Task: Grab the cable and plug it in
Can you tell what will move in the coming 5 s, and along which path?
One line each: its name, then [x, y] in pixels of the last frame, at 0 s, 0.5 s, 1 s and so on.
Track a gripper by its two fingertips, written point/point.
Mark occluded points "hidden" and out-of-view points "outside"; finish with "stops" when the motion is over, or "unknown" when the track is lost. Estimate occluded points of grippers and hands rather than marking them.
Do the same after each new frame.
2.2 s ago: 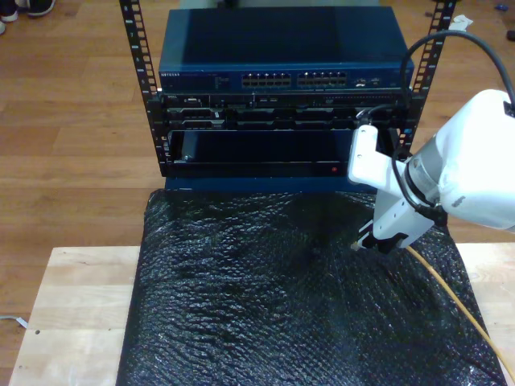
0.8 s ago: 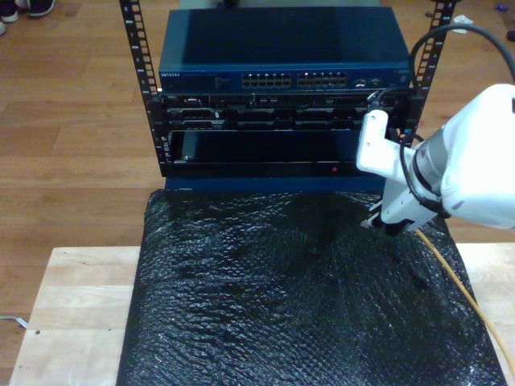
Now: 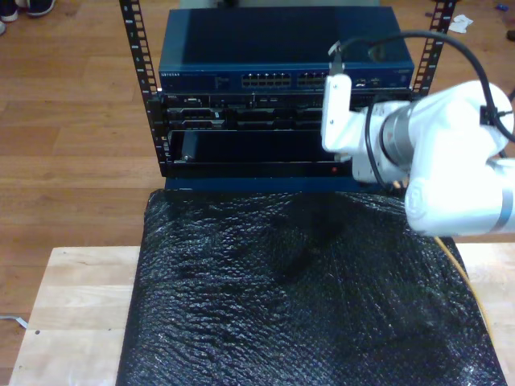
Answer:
yellow ethernet cable: [443, 246] [450, 228] [445, 214] [439, 219] [435, 220] [432, 222] [429, 224] [427, 224] [426, 222] [421, 217] [423, 216]
robot's right gripper: [355, 158]/[356, 151] [360, 98]/[361, 91] [362, 92]/[363, 85] [342, 104]/[343, 98] [338, 108]/[338, 102] [333, 115]/[332, 109] [334, 111]/[333, 104] [332, 110]/[331, 104] [337, 100]/[337, 95] [328, 89]/[329, 84] [339, 86]/[340, 81]

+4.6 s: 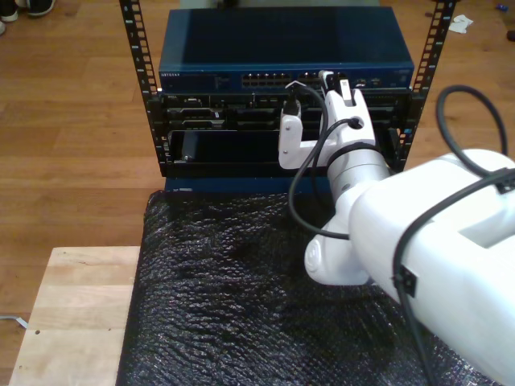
robot's right gripper: [332, 85]/[332, 79] [343, 86]/[344, 81] [348, 96]/[349, 91] [358, 94]/[359, 89] [351, 91]/[352, 86] [350, 93]/[351, 89] [352, 93]/[353, 88] [351, 90]/[352, 86] [346, 91]/[347, 86] [347, 90]/[348, 85] [351, 86]/[353, 81]

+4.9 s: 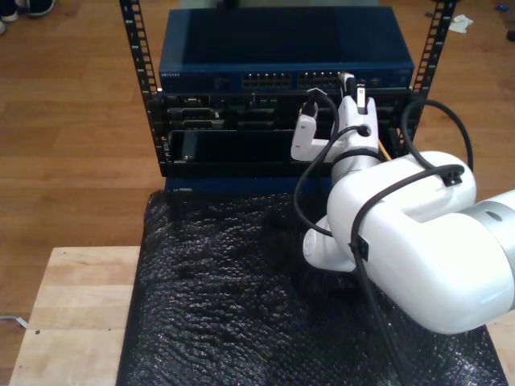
robot's right gripper: [351, 85]/[353, 81] [347, 89]/[348, 85] [344, 90]/[346, 86] [342, 88]/[344, 84] [343, 88]/[344, 84] [331, 100]/[335, 83] [341, 110]/[347, 80] [358, 119]/[365, 76] [421, 117]/[425, 66] [481, 156]/[473, 105] outside

